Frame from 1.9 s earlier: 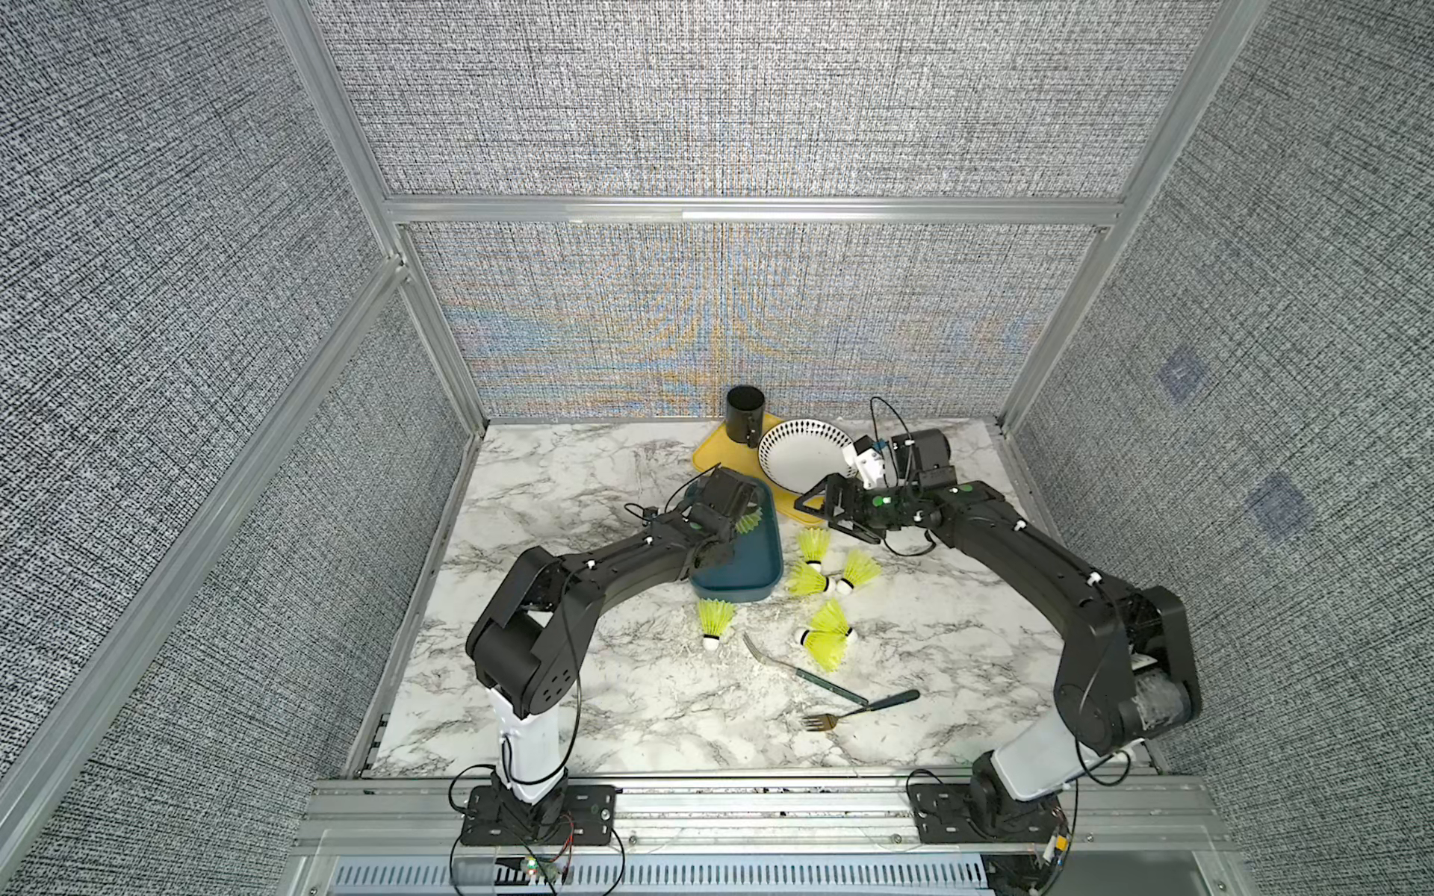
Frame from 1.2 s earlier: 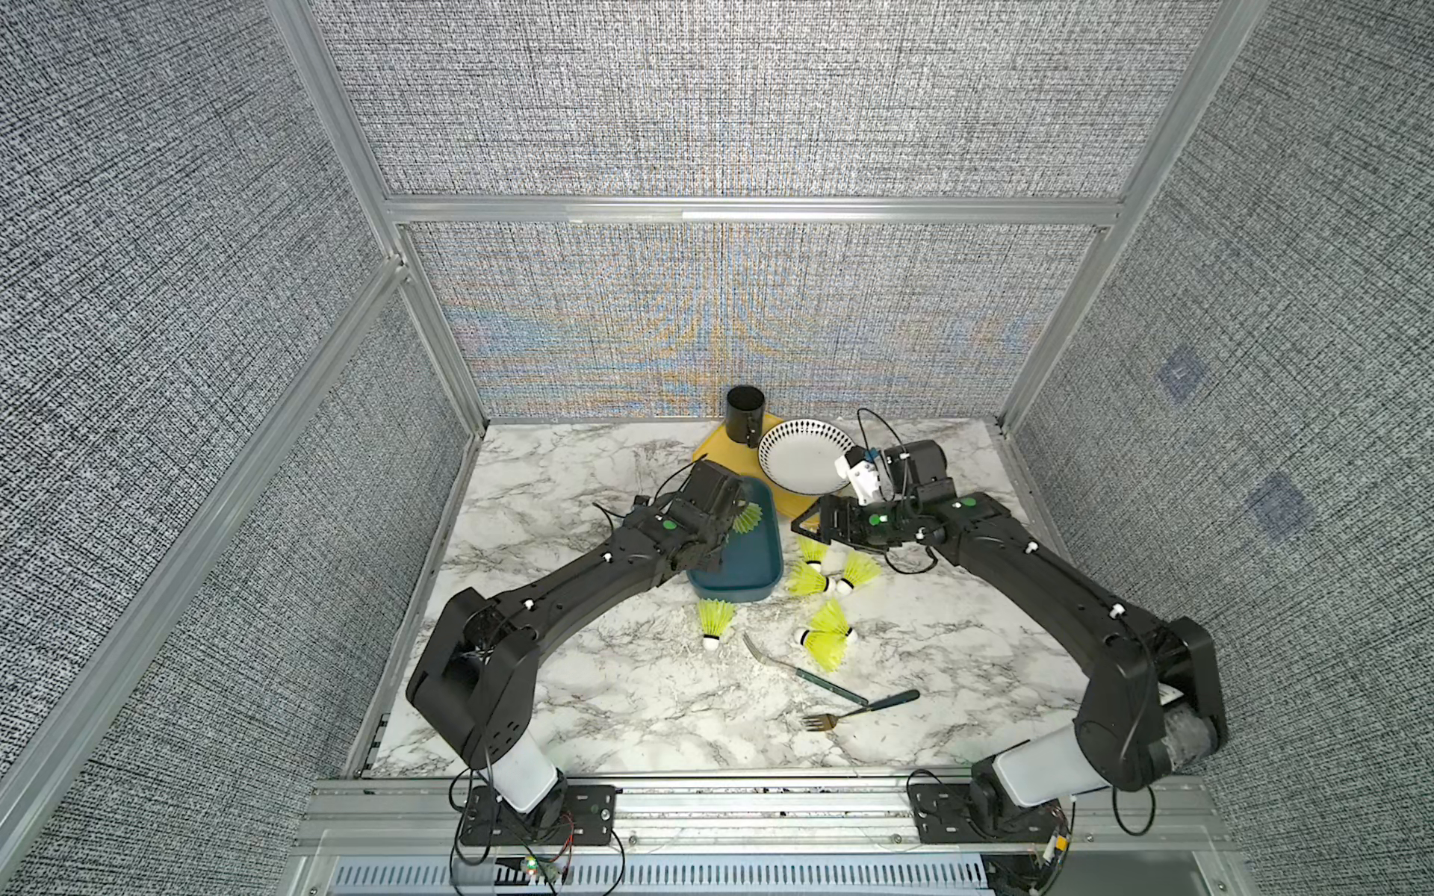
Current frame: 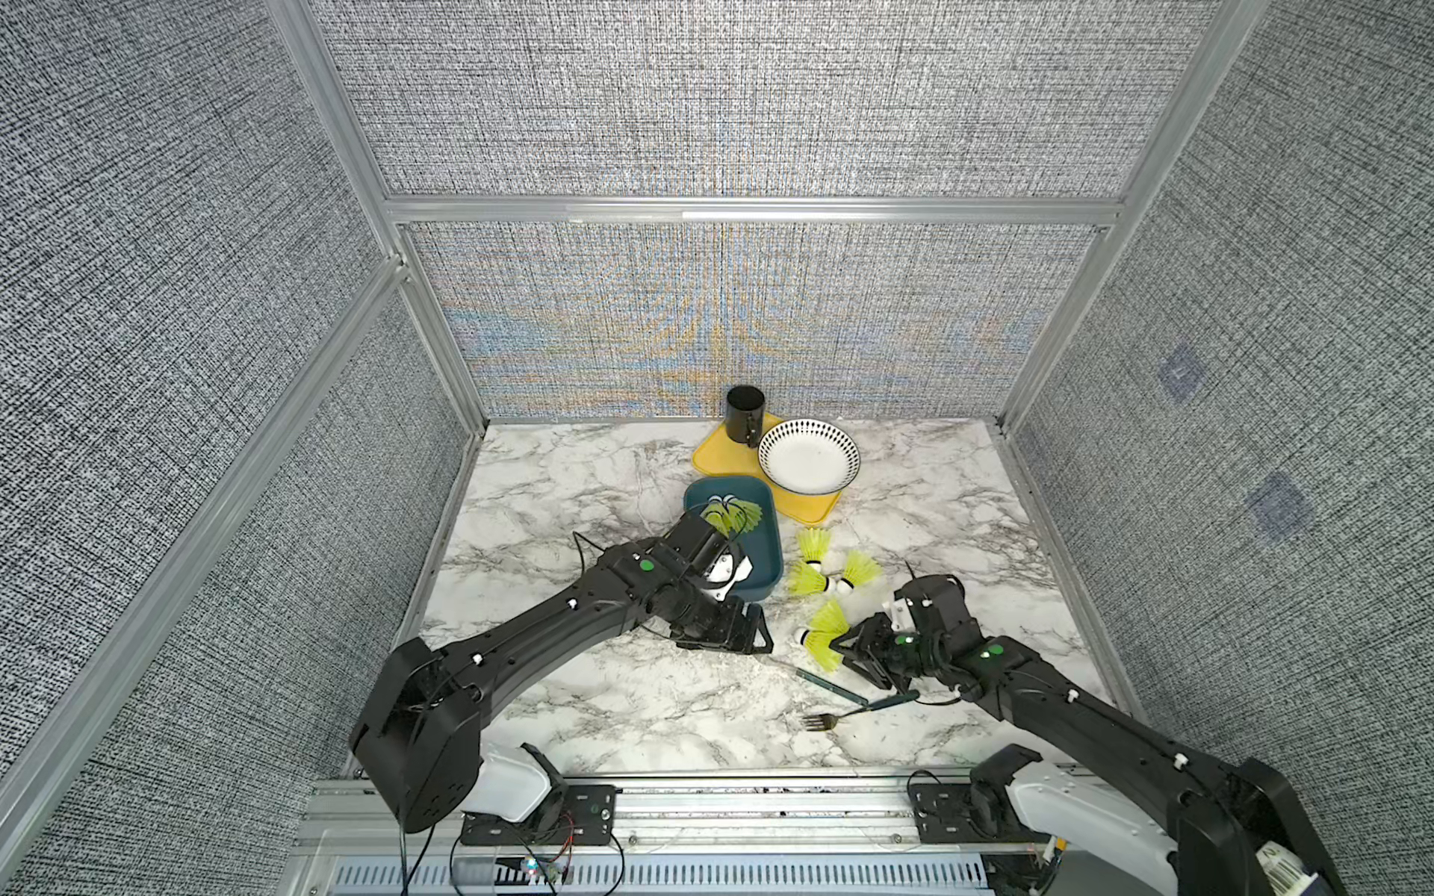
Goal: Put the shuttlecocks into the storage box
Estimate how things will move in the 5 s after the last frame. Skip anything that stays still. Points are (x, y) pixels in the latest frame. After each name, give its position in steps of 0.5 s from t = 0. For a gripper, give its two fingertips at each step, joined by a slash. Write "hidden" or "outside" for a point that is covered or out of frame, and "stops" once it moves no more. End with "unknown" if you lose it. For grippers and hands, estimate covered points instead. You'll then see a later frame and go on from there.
yellow shuttlecock: (822, 647) (820, 646) (818, 644) (813, 638) (791, 578) (773, 535) (755, 531) (748, 526) (742, 522) stops
robot's left gripper: (727, 645)/(771, 649) (727, 661)/(769, 667) (720, 658)/(768, 663) (712, 645)/(762, 646) (696, 597)/(749, 592) (670, 570)/(720, 550) (662, 568)/(711, 545) stops
robot's right gripper: (830, 645)/(842, 661) (824, 637)/(832, 649) (825, 644)/(826, 645) (817, 633)/(818, 635) (796, 568)/(796, 569) (775, 524)/(775, 525) (758, 521)/(759, 522) (753, 515)/(754, 516) (748, 510)/(749, 511) stops

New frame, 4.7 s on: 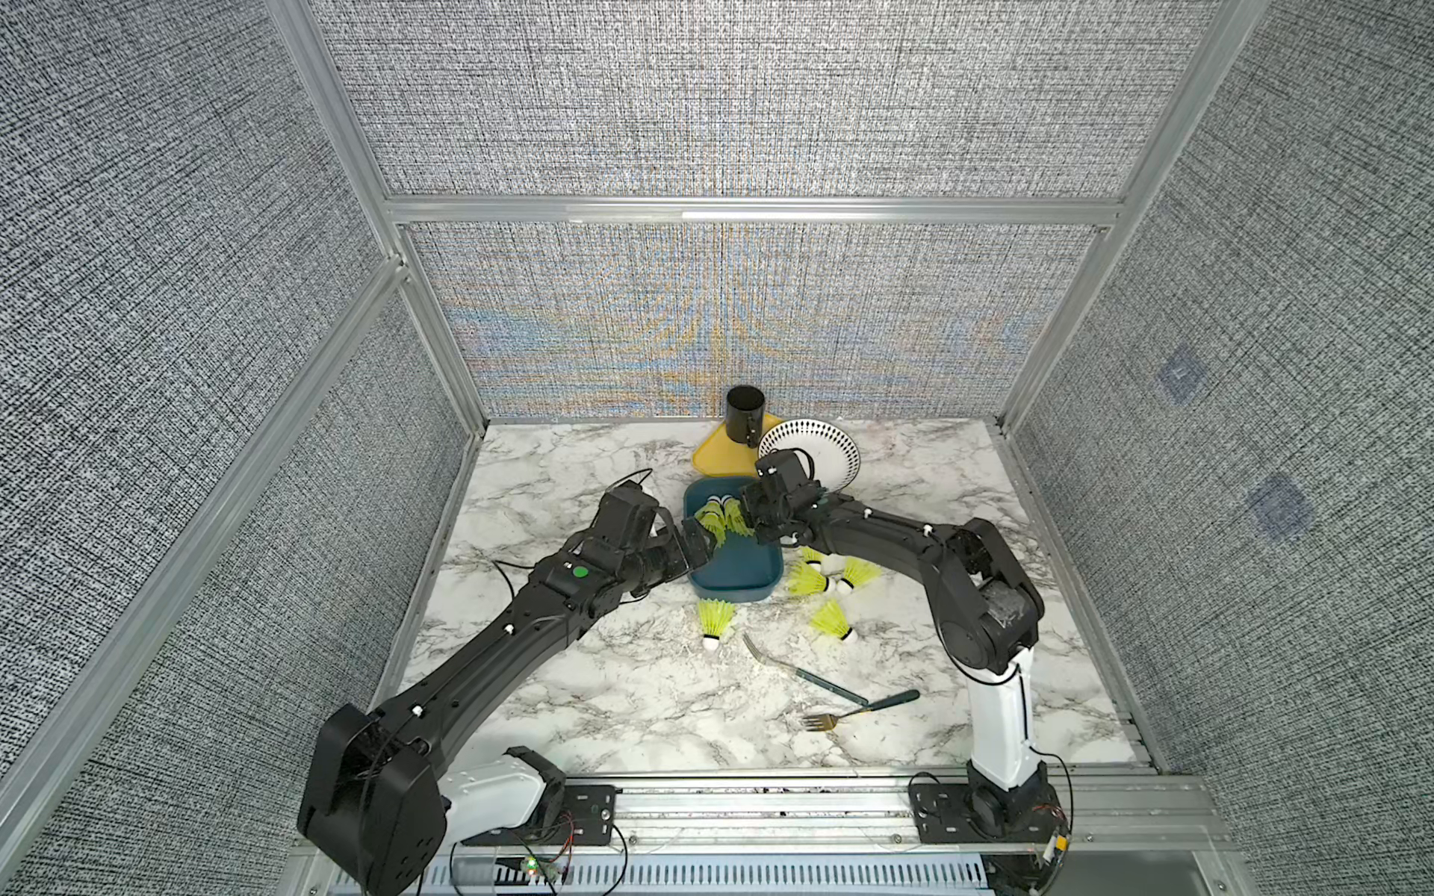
robot's left gripper: (667, 563)/(714, 539) (668, 564)/(715, 540) (669, 566)/(716, 541) (670, 566)/(717, 542) (671, 560)/(719, 538) (682, 561)/(730, 542) (736, 565)/(780, 553) (808, 584)/(845, 581) (813, 602)/(850, 604) (817, 607)/(847, 610) (833, 612)/(847, 613)
robot's right gripper: (742, 505)/(742, 506) (738, 505)/(739, 506) (734, 494)/(740, 519) (729, 478)/(741, 526) (729, 453)/(749, 502) (768, 487)/(809, 513) (827, 569)/(877, 587) (871, 614)/(927, 641) (876, 625)/(927, 653) (871, 621)/(916, 651) (868, 618)/(913, 648)

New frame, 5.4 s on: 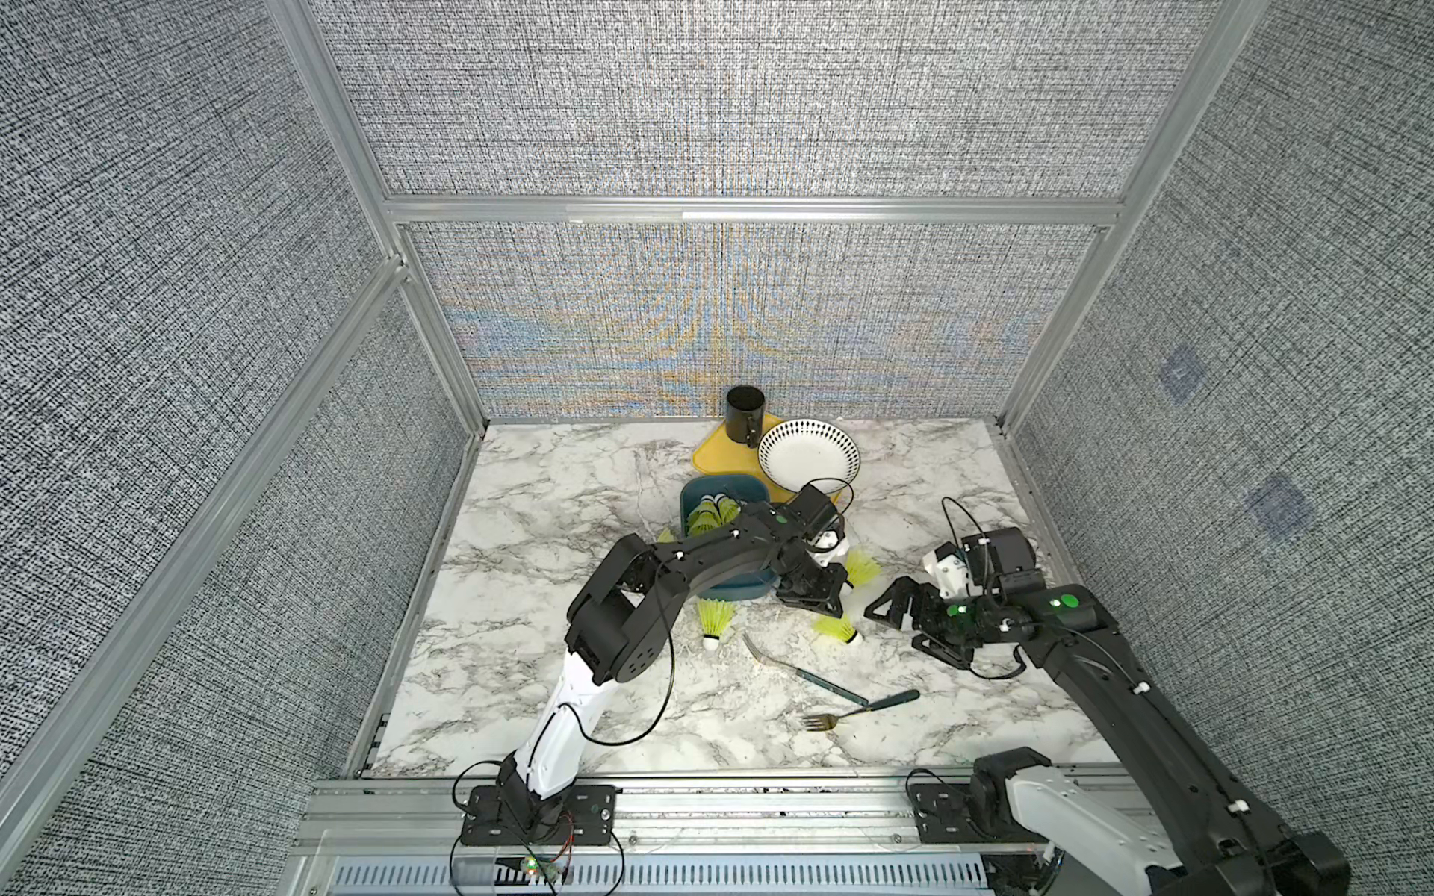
yellow shuttlecock: (836, 629) (836, 616) (807, 582) hidden hidden hidden hidden hidden hidden hidden hidden
robot's left gripper: (841, 615)/(842, 615) (846, 604)/(847, 604) (816, 578)/(817, 577) (727, 548)/(727, 547) (703, 545)/(704, 543) (711, 533)/(712, 532) (705, 547)/(705, 546) (704, 534)/(704, 533) (708, 525)/(708, 524) (709, 528)/(710, 517) (709, 543)/(709, 506)
robot's right gripper: (866, 613)/(911, 642) (870, 587)/(914, 614) (857, 545)/(895, 566) (817, 540)/(852, 554) (790, 532)/(823, 547) stops

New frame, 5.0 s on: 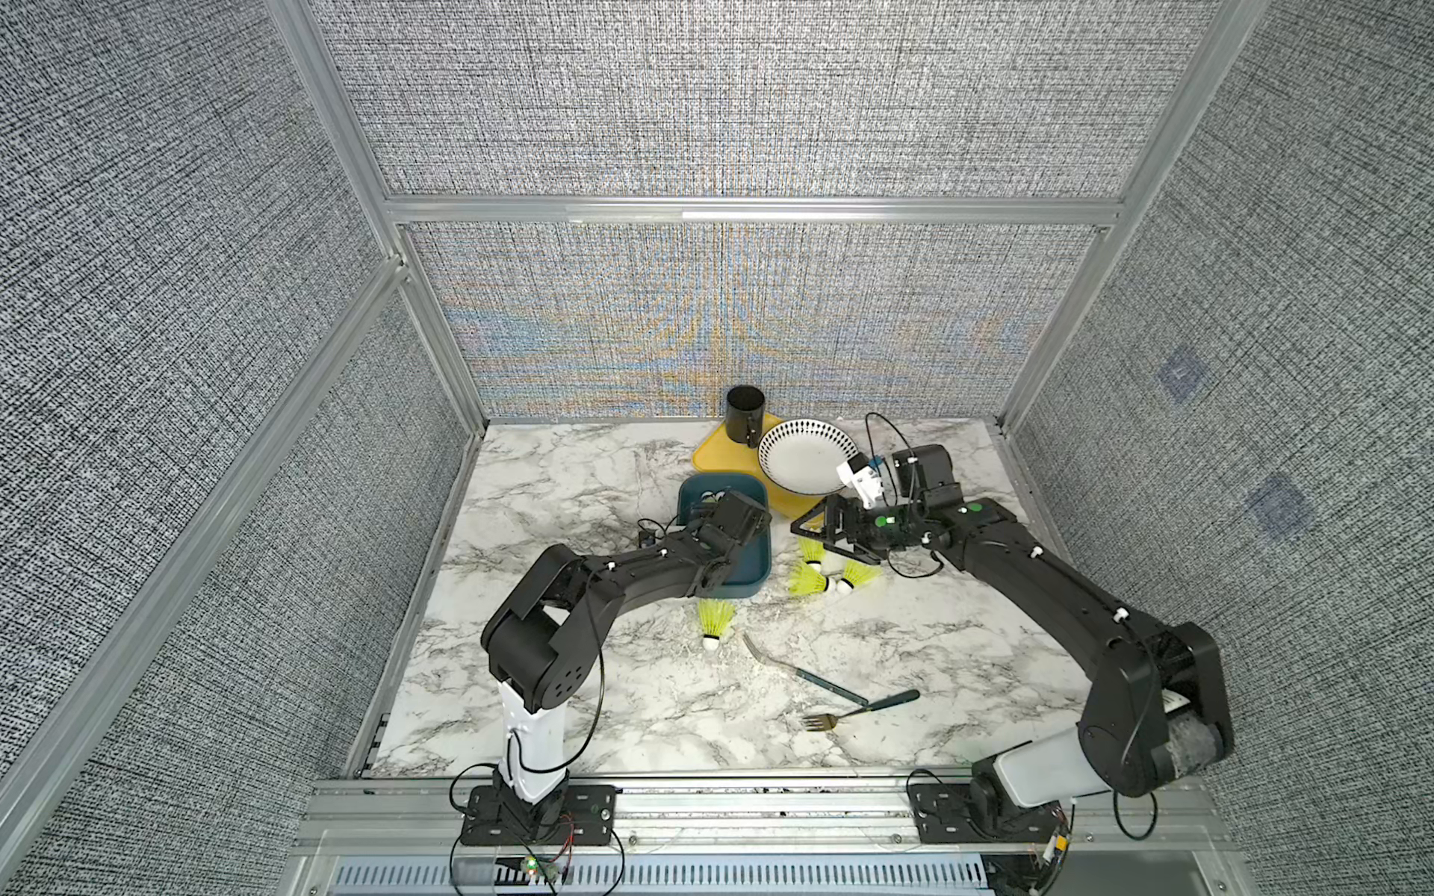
robot's left gripper: (709, 543)/(709, 506) (711, 553)/(714, 500) (712, 550)/(714, 495) (686, 558)/(714, 506) (655, 598)/(707, 567) (636, 645)/(689, 625) (636, 655)/(688, 636) (637, 655)/(690, 636) (626, 673)/(676, 652) stops
robot's right gripper: (792, 528)/(823, 545) (792, 528)/(823, 544) (784, 528)/(818, 538) (756, 548)/(792, 548) (723, 578)/(754, 568) (701, 605)/(729, 590) (701, 617)/(727, 600) (696, 625)/(720, 604) (702, 629)/(721, 611) (727, 640)/(744, 628) (714, 622)/(728, 613)

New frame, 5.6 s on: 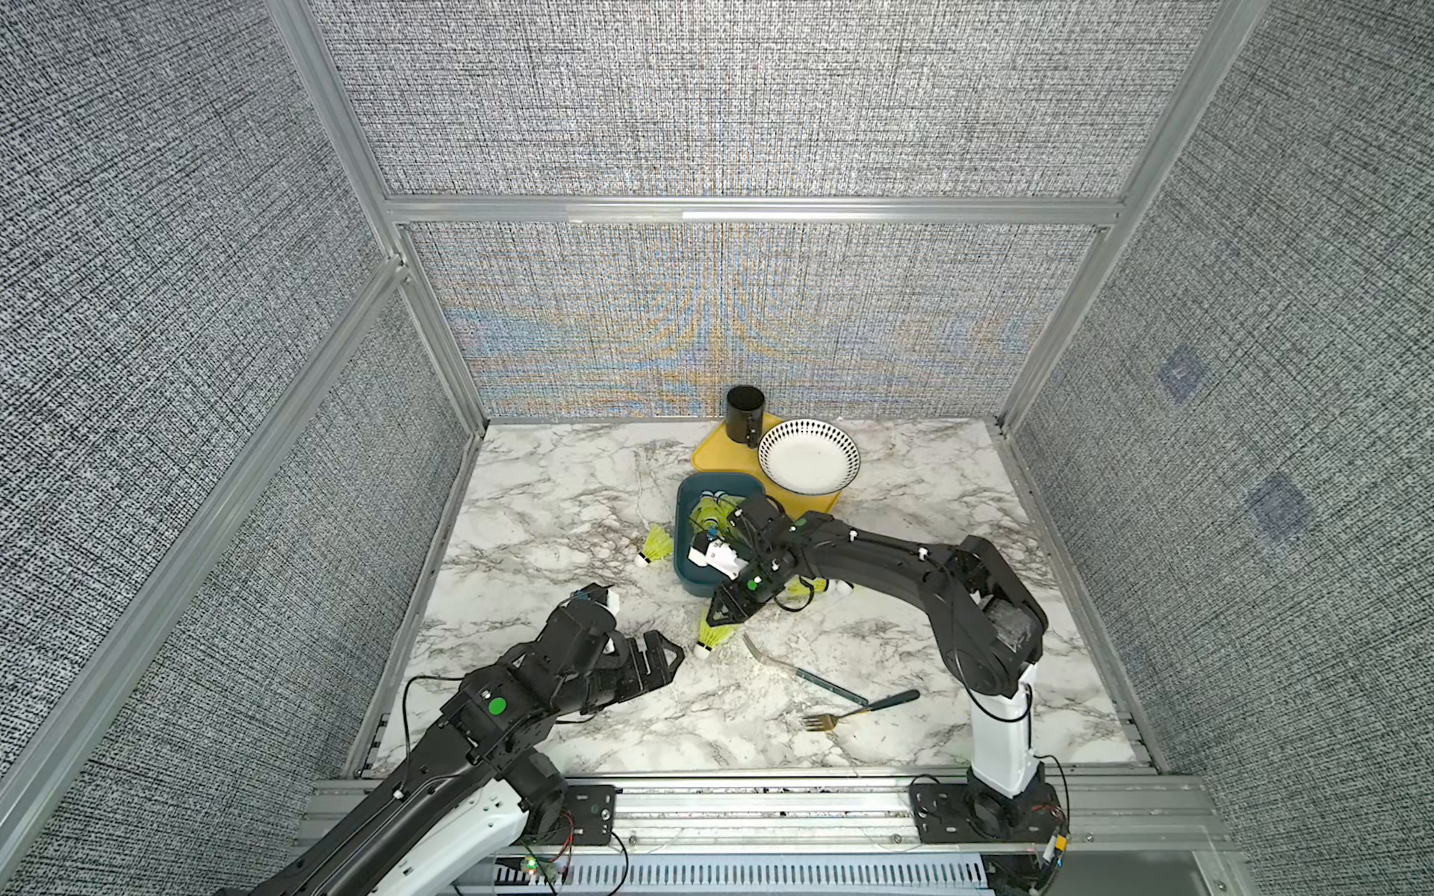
yellow shuttlecock: (715, 634) (719, 638) (721, 624) (720, 594) (733, 554) (753, 532) (758, 533) (750, 534) (743, 532) (739, 531) hidden
robot's left gripper: (632, 676)/(683, 655) (634, 674)/(685, 653) (635, 672)/(686, 651) (650, 648)/(698, 626) (661, 618)/(706, 593) (660, 599)/(700, 565) (663, 575)/(700, 539) (670, 553)/(712, 527) (664, 554)/(706, 530) stops
robot's right gripper: (708, 624)/(716, 618) (717, 631)/(718, 630) (718, 631)/(719, 630) (718, 611)/(718, 610) (729, 547)/(730, 547) (755, 517)/(756, 518) (754, 521)/(755, 522) (747, 519)/(748, 520) (749, 515)/(750, 517) (739, 507)/(740, 508) (733, 510)/(734, 511)

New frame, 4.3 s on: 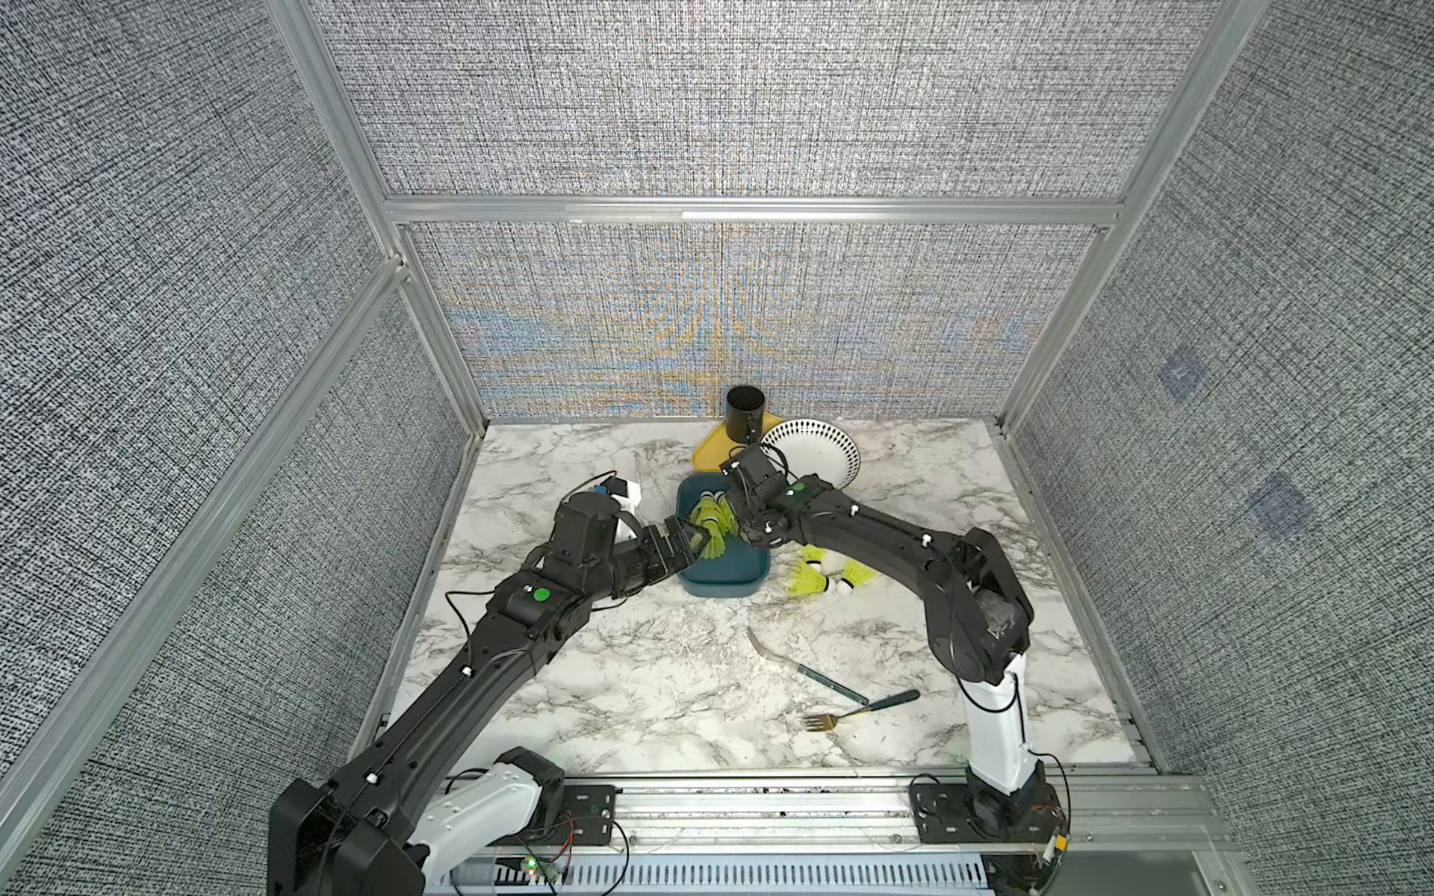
robot's left gripper: (666, 558)/(708, 535) (666, 561)/(709, 538) (666, 564)/(709, 542) (661, 571)/(704, 549) (661, 572)/(704, 551) (661, 574)/(704, 552) (660, 575)/(703, 554) (661, 576)/(703, 554) (662, 576)/(705, 553) (663, 575)/(706, 553) (692, 581)/(737, 562)
robot's right gripper: (746, 510)/(746, 511) (735, 507)/(736, 508) (728, 510)/(729, 513) (728, 515)/(731, 521) (731, 517)/(735, 528) (735, 527)/(736, 528) (726, 512)/(726, 513) (723, 511)/(726, 519) (720, 494)/(731, 530) (720, 471)/(745, 517) (783, 504)/(830, 530)

